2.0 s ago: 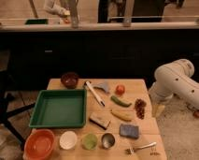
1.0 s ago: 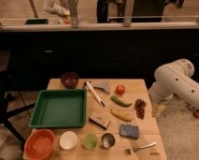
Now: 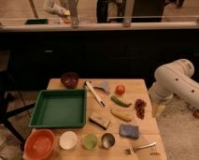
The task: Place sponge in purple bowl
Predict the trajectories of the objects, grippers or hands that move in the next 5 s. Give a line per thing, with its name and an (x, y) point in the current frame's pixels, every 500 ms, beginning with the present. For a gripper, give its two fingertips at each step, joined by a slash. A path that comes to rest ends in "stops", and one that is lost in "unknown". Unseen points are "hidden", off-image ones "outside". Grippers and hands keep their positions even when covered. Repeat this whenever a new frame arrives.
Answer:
robot's right gripper: (154, 117)/(148, 94) (148, 122)/(146, 100) (142, 129)/(144, 106) (142, 131)/(144, 107) (142, 131)/(143, 108) (140, 136)/(139, 112) (138, 139)/(135, 116) (137, 142)/(133, 119) (136, 143)/(132, 121) (136, 143)/(132, 120) (134, 141)/(132, 123)

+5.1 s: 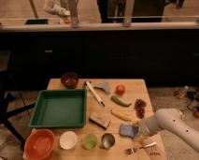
blue sponge: (129, 131) (133, 129) (134, 124) (127, 113) (121, 107) (120, 107) (119, 101) (114, 95) (108, 89) (104, 84) (99, 81)
robot's right gripper: (134, 139)/(132, 125) (137, 133)/(136, 130) (140, 126)/(140, 125) (132, 114)/(132, 112) (126, 108)/(126, 107) (126, 108)/(126, 107) (124, 101)/(123, 99) (120, 95)/(120, 94) (114, 90)/(114, 89) (110, 85)/(110, 84) (103, 82)/(103, 81)

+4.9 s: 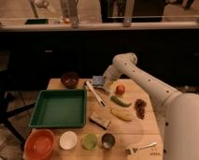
blue sponge: (99, 81) (98, 80) (96, 79) (90, 77) (85, 75) (79, 75) (76, 75) (73, 76) (72, 76) (72, 76) (73, 78)
robot's right gripper: (104, 82)/(104, 81) (103, 81)/(103, 80) (103, 81)/(103, 80) (97, 77)/(97, 76) (91, 76)/(91, 75) (84, 76)/(84, 76) (81, 76)/(81, 75) (79, 77)/(79, 76) (79, 79)/(78, 74) (80, 83)/(77, 70) (81, 84)/(77, 69)

